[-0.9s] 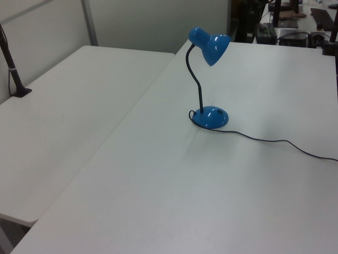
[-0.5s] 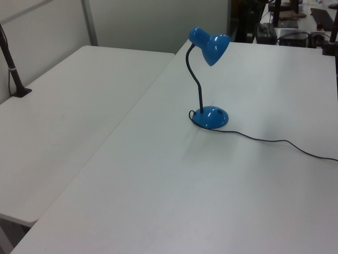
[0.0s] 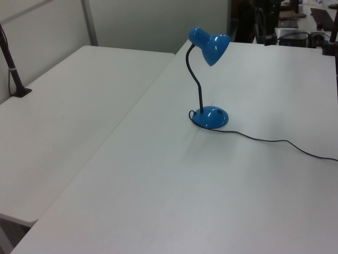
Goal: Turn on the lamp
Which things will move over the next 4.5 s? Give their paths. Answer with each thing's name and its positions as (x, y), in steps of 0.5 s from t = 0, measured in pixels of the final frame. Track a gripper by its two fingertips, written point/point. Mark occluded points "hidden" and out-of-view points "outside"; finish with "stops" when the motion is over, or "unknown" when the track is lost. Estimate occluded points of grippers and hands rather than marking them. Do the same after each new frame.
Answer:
gripper: (263, 36)/(269, 45) (269, 56)/(273, 62) (254, 85)/(254, 85) (236, 94)/(236, 94) (225, 103)/(225, 103) (220, 107)/(220, 107) (216, 111)/(216, 111) (218, 110)/(217, 111) (255, 98)/(255, 98) (265, 58)/(264, 63)

